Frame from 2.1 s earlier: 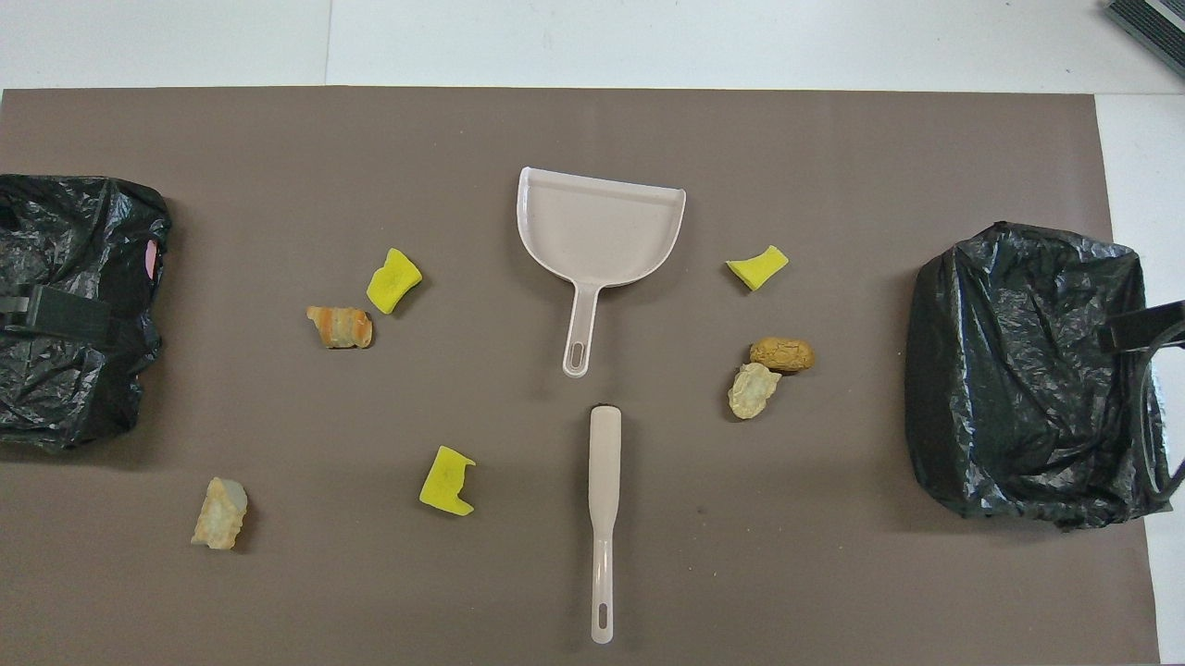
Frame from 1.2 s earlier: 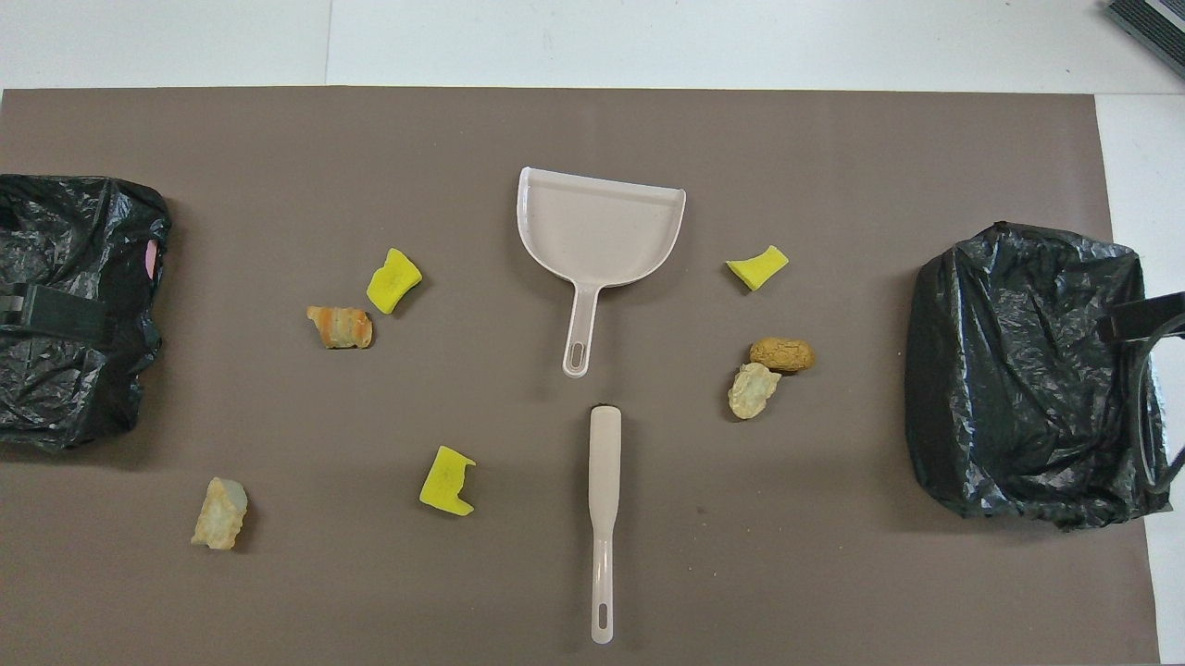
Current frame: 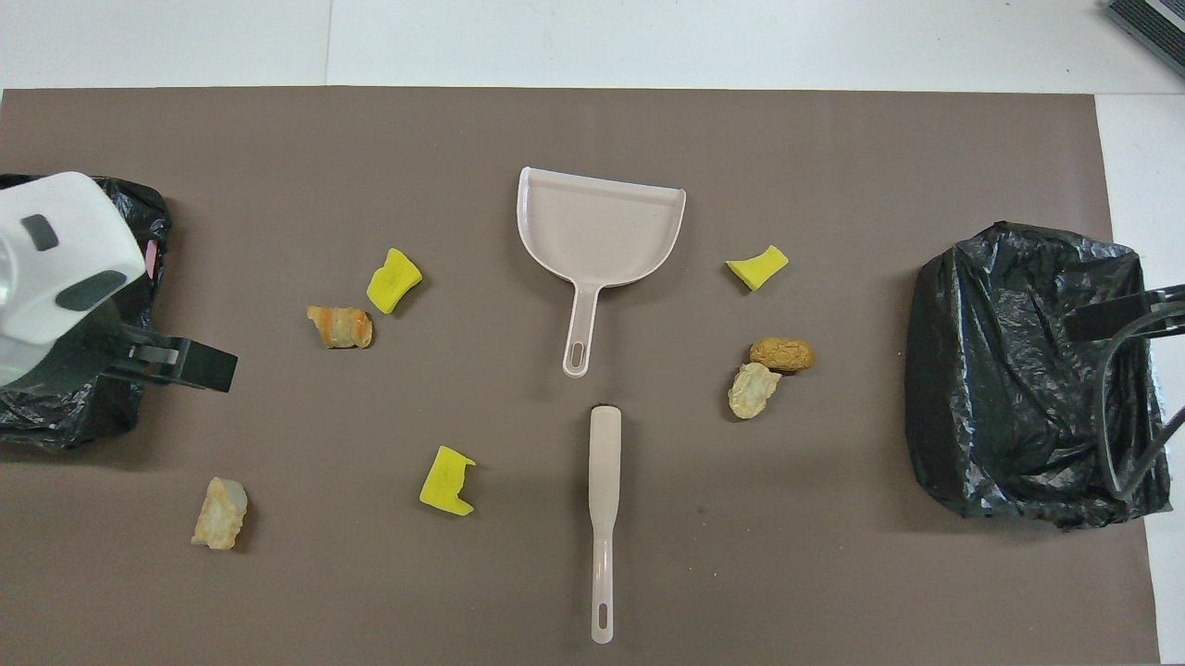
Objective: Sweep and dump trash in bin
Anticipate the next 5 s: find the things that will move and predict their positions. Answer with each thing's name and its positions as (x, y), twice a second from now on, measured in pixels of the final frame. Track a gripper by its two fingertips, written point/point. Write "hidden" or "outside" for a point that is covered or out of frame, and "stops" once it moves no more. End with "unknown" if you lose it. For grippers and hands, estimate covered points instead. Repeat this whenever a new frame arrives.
beige hand brush: (604, 524) (604, 524) (604, 524) (604, 524) (604, 524) (604, 524) (604, 524) (604, 524) (604, 524) (598, 524) (572, 522)
robot's left gripper: (221, 377)/(115, 361) (367, 414)/(269, 399) (460, 450)/(370, 438) (526, 478)/(443, 469) (577, 511)/(500, 505) (619, 534)/(545, 532) (632, 536)/(560, 533) (640, 569)/(571, 564) (625, 572)/(576, 569) (604, 573)/(585, 571) (575, 572)/(555, 569)
robot's right gripper: (1176, 314)/(1075, 327) (1175, 302)/(1073, 315) outside/(1118, 305) outside/(1097, 322) (1181, 317)/(1078, 322) (1156, 316)/(1054, 321) (1053, 298)/(957, 297) (928, 274)/(841, 262) (844, 260)/(767, 243) (750, 264)/(676, 240) (710, 276)/(639, 251)

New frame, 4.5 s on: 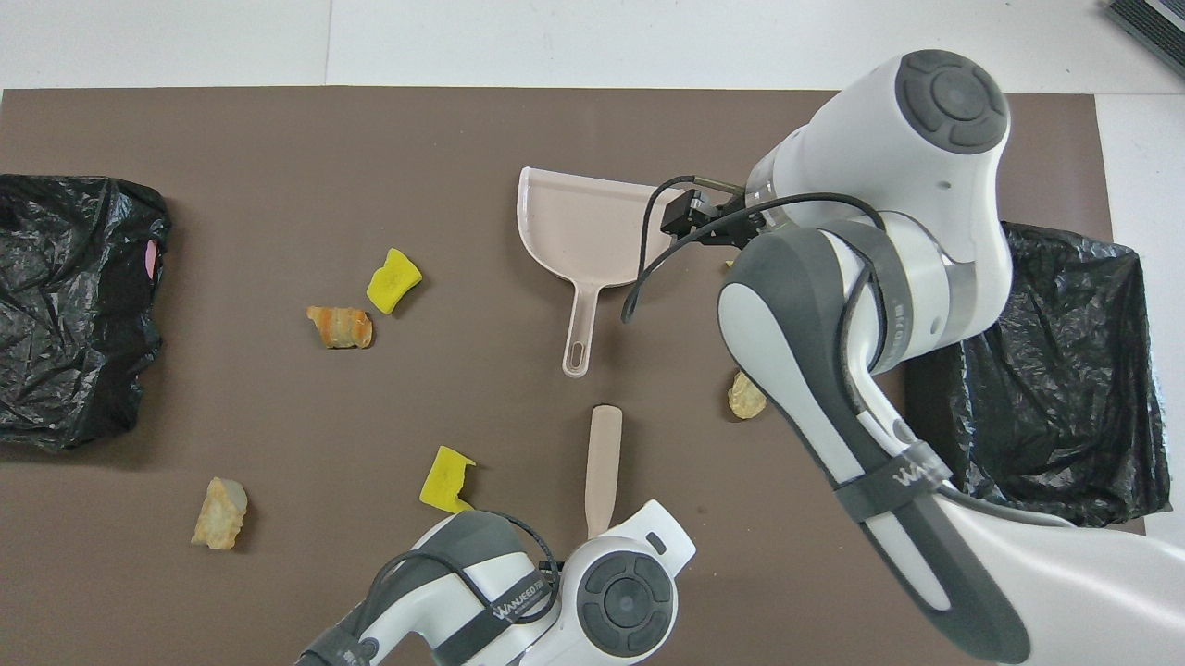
beige dustpan: (598, 250) (598, 250) (598, 250) (598, 250) (598, 250) (598, 250) (597, 251) (599, 249) (586, 239) (625, 321) (633, 384)
beige hand brush: (598, 524) (570, 522) (488, 516) (365, 522) (239, 551) (166, 581) (168, 589) (201, 570) (272, 513) (346, 461) (354, 417)
pale bread chunk: (220, 512) (220, 512) (220, 512) hidden hidden (220, 512) (221, 512) (229, 508) (295, 459) (372, 413) (385, 403)
robot's left gripper: (604, 573)/(584, 571) (572, 572)/(553, 569) (482, 568)/(462, 563) (361, 579)/(337, 578) (258, 620)/(231, 625) (181, 646)/(153, 655) (172, 652)/(145, 662) (220, 621)/(196, 630) (295, 557)/(274, 565) (371, 508)/(350, 513) (380, 472)/(358, 474)
robot's right gripper: (746, 264)/(673, 240) (706, 278)/(635, 253) (662, 297)/(592, 273) (640, 325)/(575, 301) (619, 342)/(554, 322) (611, 349)/(554, 333) (593, 347)/(571, 340) (603, 335)/(580, 334) (655, 337)/(631, 346) (740, 389)/(721, 408) (748, 427)/(737, 451)

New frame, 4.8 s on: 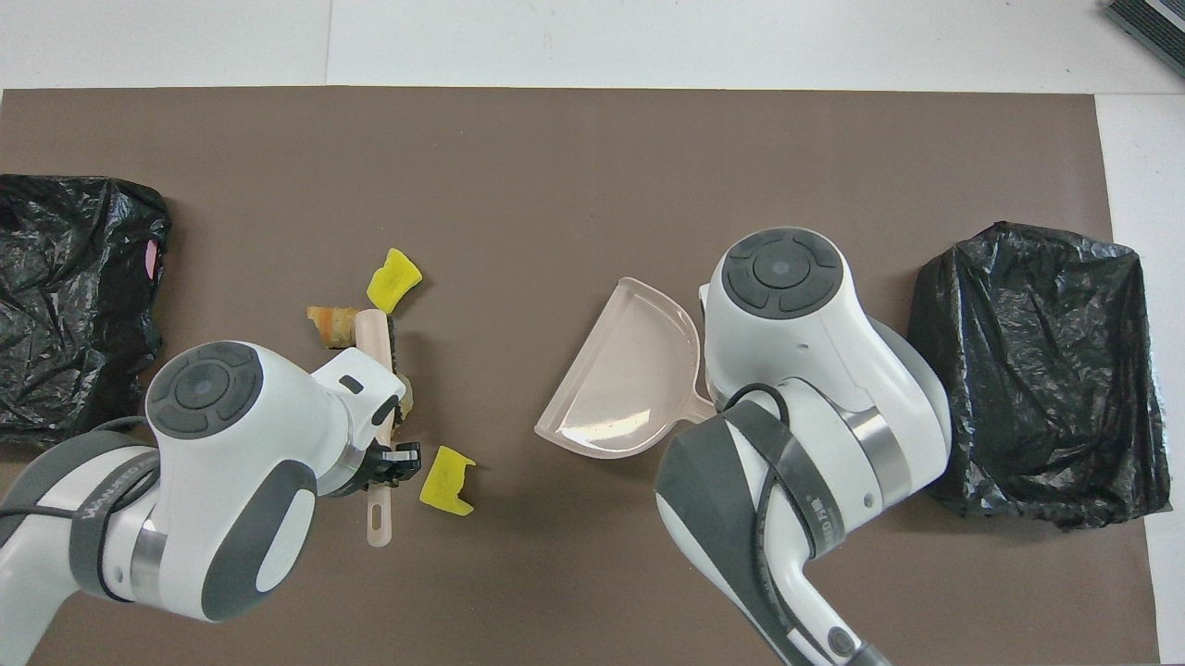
beige dustpan: (639, 377) (621, 396) (606, 411) (598, 409) (598, 414) (593, 418) (591, 420) (591, 420) (591, 420) (581, 423) (578, 424)
beige hand brush: (374, 427) (314, 396) (266, 335) (275, 298) (300, 293) (341, 340) (382, 401) (359, 439) (301, 457) (316, 480) (391, 472)
yellow sponge piece with green back: (392, 279) (392, 279) (392, 279) (392, 279) (392, 279) (415, 314) (448, 366) (465, 392) stops
orange striped croissant piece: (339, 327) (339, 327) (339, 327) (339, 327) (339, 327) (360, 364) (364, 387) (361, 392) (361, 392) (361, 392) (418, 385)
pale bread chunk: (385, 403) (385, 403) (385, 403) (385, 403) (385, 403) (388, 410) hidden hidden (400, 448) (401, 448) (442, 452)
robot's left gripper: (391, 476)/(369, 479) (323, 454)/(301, 453) (253, 388)/(233, 384) (260, 347)/(241, 341) (285, 342)/(267, 335) (325, 384)/(308, 375) (363, 458)/(346, 447) (352, 487)/(332, 477) (309, 513)/(285, 516) (330, 525)/(308, 531) (406, 524)/(386, 529)
robot's right gripper: (753, 424)/(739, 447) (739, 427)/(730, 451) (722, 430)/(715, 455) (713, 421)/(708, 446) (714, 426)/(709, 451) (707, 432)/(702, 457) (707, 432)/(702, 457) (707, 433)/(702, 457) (707, 433)/(701, 457) (696, 436)/(691, 460) (695, 437)/(690, 461)

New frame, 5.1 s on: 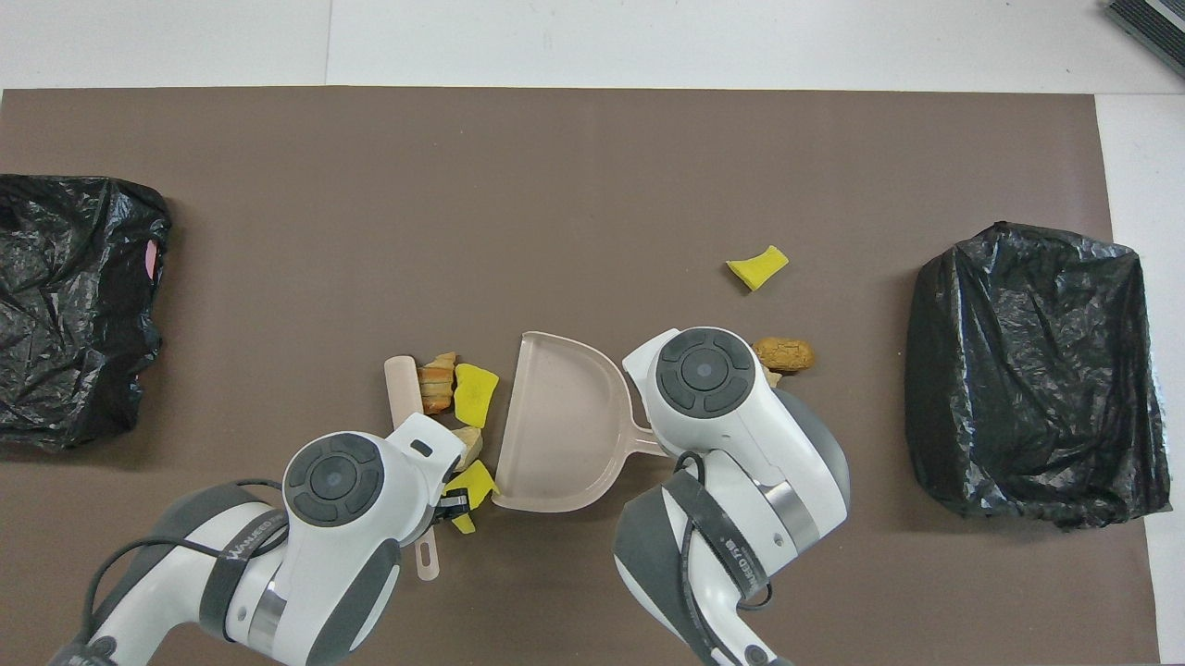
beige dustpan: (578, 424) (578, 424) (578, 424) (587, 417) (604, 405) (621, 393) (641, 374) (728, 323) (893, 330) (1047, 354) (1141, 367)
beige hand brush: (415, 468) (499, 487) (528, 479) (512, 482) (486, 508) (460, 534) (469, 575) (500, 612) (512, 626) stops
yellow sponge piece with green back: (474, 394) (567, 413) (600, 420) (608, 413) (626, 401) (644, 389) (668, 370) (749, 323) (907, 327) (1069, 355) (1161, 359)
notched yellow sponge piece: (467, 496) hidden (554, 490) (559, 485) (570, 474) (580, 464) (598, 444) (675, 398) (841, 407) (998, 433) (1086, 445)
orange striped croissant piece: (437, 383) (532, 406) (564, 411) (569, 402) (584, 389) (599, 377) (620, 357) (695, 306) (847, 310) (1003, 333) (1107, 347)
pale bread chunk: (456, 453) (543, 464) (573, 464) (579, 454) (595, 443) (610, 431) (631, 412) (708, 367) (865, 373) (1020, 398) (1120, 412)
robot's left gripper: (429, 515)/(409, 519) (516, 537)/(496, 538) (547, 541)/(527, 541) (528, 502)/(507, 503) (481, 519)/(459, 521) (451, 577)/(429, 581) (481, 637)/(459, 640) outside outside stops
robot's right gripper: (695, 437)/(690, 461) (695, 437)/(690, 461) (695, 437)/(690, 461) (695, 437)/(690, 461) (695, 435)/(691, 459) (738, 416)/(731, 441) (765, 398)/(757, 423) (862, 357)/(854, 383) (1036, 352)/(1031, 380) outside outside

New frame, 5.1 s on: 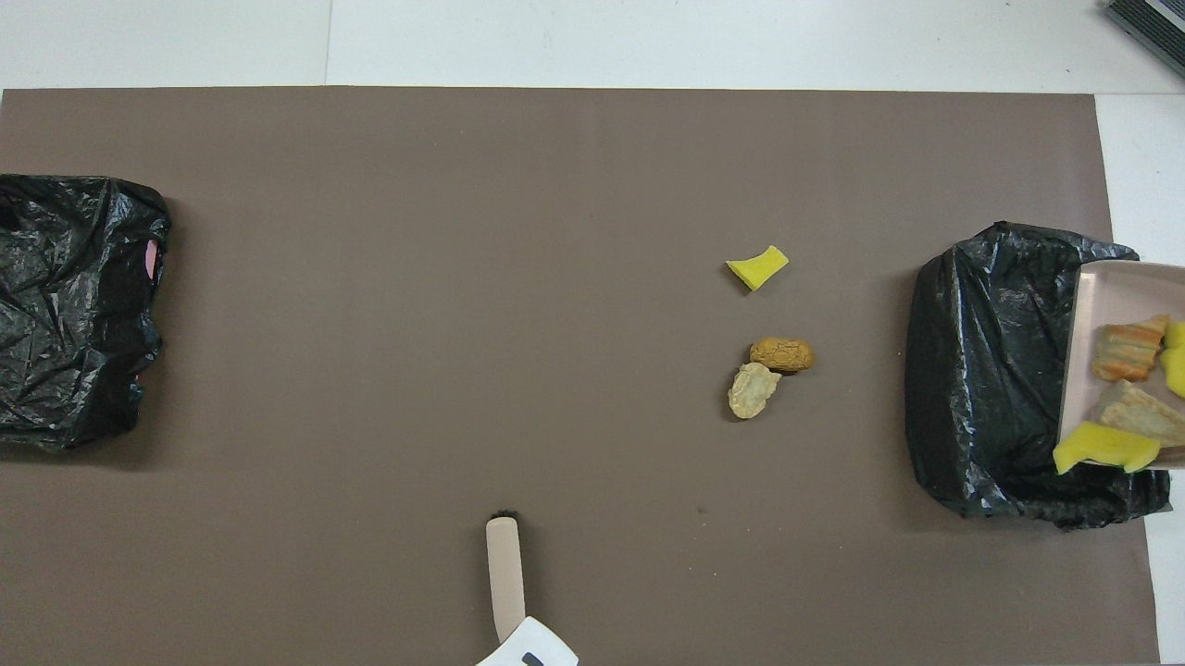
beige dustpan: (1163, 370) (1164, 372) (1166, 373) (1158, 359) (1131, 353) (1021, 325) (869, 287) (727, 254) (610, 242) (535, 259) (513, 267)
yellow sponge piece with green back: (1181, 359) (1159, 367) (1136, 374) (1092, 371) (1065, 373) hidden hidden (1059, 374) stops
notched yellow sponge piece: (1105, 448) (1067, 454) (1029, 460) (1024, 461) (1024, 461) (1024, 461) hidden (1024, 461) stops
orange striped croissant piece: (1131, 350) (1076, 388) (1021, 427) (1013, 433) (1013, 433) (1013, 433) hidden (1013, 433) stops
pale bread chunk: (1144, 414) (1085, 390) (1025, 366) (1020, 357) (1019, 357) hidden hidden (1018, 357) stops
robot's left gripper: outside outside (539, 621)/(466, 619) (491, 470)/(414, 473) (356, 347)/(271, 351) (178, 297)/(79, 301) (111, 327)/outside (96, 356)/outside (88, 357)/outside (88, 357)/outside (67, 322)/outside
robot's right gripper: outside outside outside outside outside outside (1018, 327)/(997, 354) (805, 334)/(776, 345) (632, 323)/(603, 322) (530, 335)/(504, 333) (519, 340)/(493, 338)

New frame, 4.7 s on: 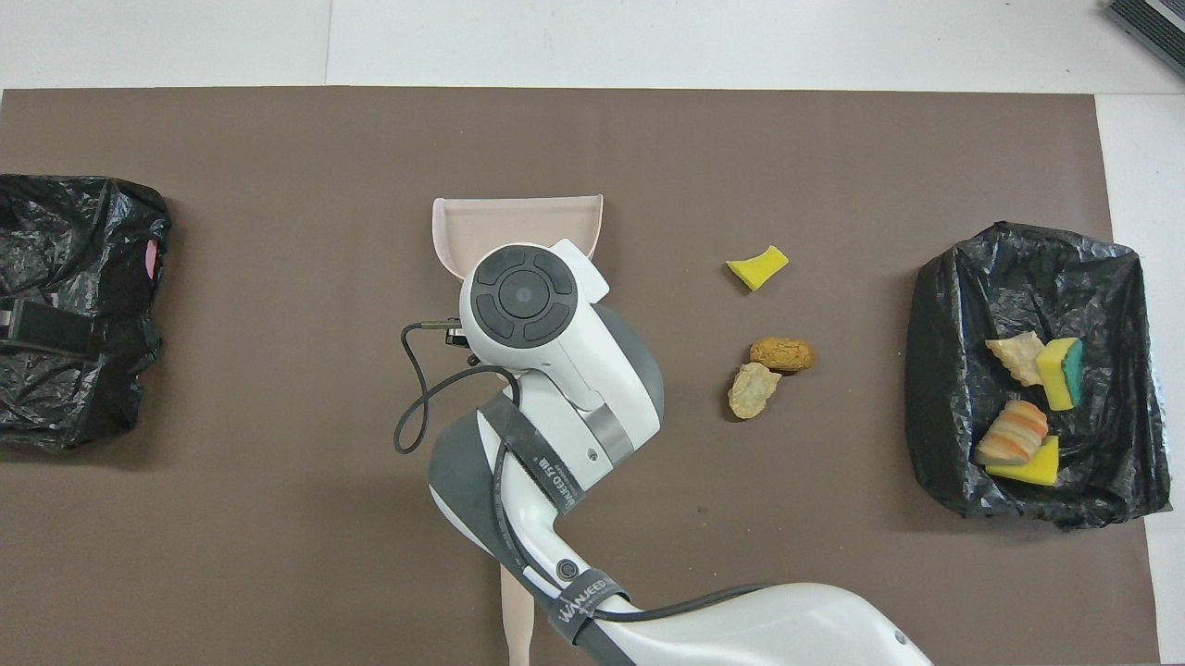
robot's left gripper: (84, 348)/outside (67, 322)/outside (87, 325)/outside (88, 325)/outside (133, 292)/(17, 284) (300, 248)/(206, 232) (428, 264)/(346, 249) (518, 311)/(447, 301) (530, 333)/(463, 323) (535, 336)/(471, 326) (516, 326)/(486, 322)
robot's right gripper: (522, 343)/(497, 341) (518, 339)/(492, 337) (517, 351)/(489, 348) (555, 340)/(482, 330) (598, 402)/(510, 399) (587, 574)/(500, 581) outside outside outside outside outside

